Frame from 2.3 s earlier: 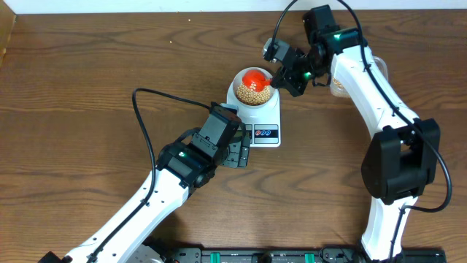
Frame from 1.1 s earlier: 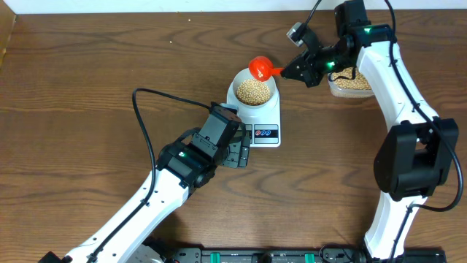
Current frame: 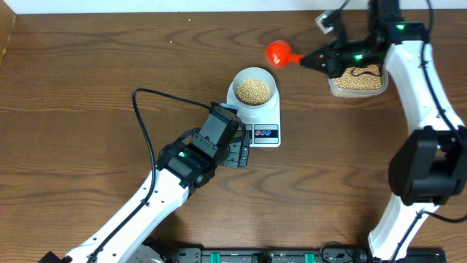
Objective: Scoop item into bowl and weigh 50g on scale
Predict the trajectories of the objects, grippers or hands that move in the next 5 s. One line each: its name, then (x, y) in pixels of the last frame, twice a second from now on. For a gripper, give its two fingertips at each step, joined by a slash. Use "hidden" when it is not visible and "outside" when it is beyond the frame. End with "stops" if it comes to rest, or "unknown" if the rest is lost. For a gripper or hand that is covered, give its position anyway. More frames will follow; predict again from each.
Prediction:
red measuring scoop: (285, 56) (333, 56) (368, 67) (363, 67) hidden hidden (341, 58) (372, 66) (368, 77) (365, 88) (365, 87)
robot's right gripper: (303, 62)/(303, 62) (351, 64)/(351, 64) (378, 73)/(378, 73) (368, 72)/(368, 72) (369, 72)/(369, 72) (348, 69)/(348, 69) (352, 63)/(352, 63) (376, 66)/(376, 66) (369, 75)/(375, 83) (365, 71)/(379, 90) (358, 63)/(381, 86)

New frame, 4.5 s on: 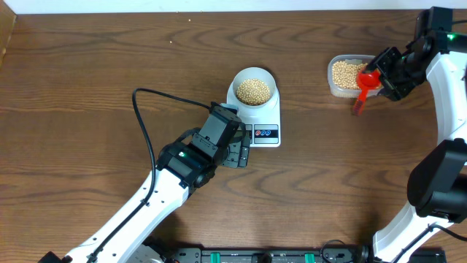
robot's right gripper: (365, 71)/(379, 90) (358, 63)/(381, 86) (374, 43)/(408, 59) (380, 44)/(419, 54) (385, 52)/(429, 53) (374, 117)/(422, 113) (351, 148)/(393, 142) (345, 151)/(386, 144) (347, 147)/(390, 141) (347, 148)/(388, 144) (347, 148)/(387, 144)

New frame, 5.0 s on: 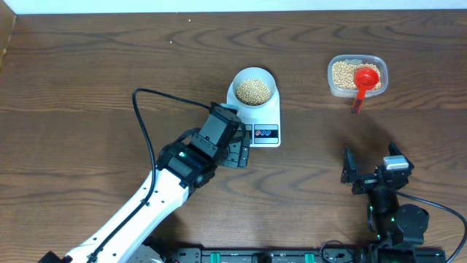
robot's left gripper: (215, 136)/(245, 144) (211, 122)/(246, 131) (151, 114)/(189, 119) (146, 144)/(183, 149) (140, 149)/(176, 151) (131, 148)/(170, 148) stops

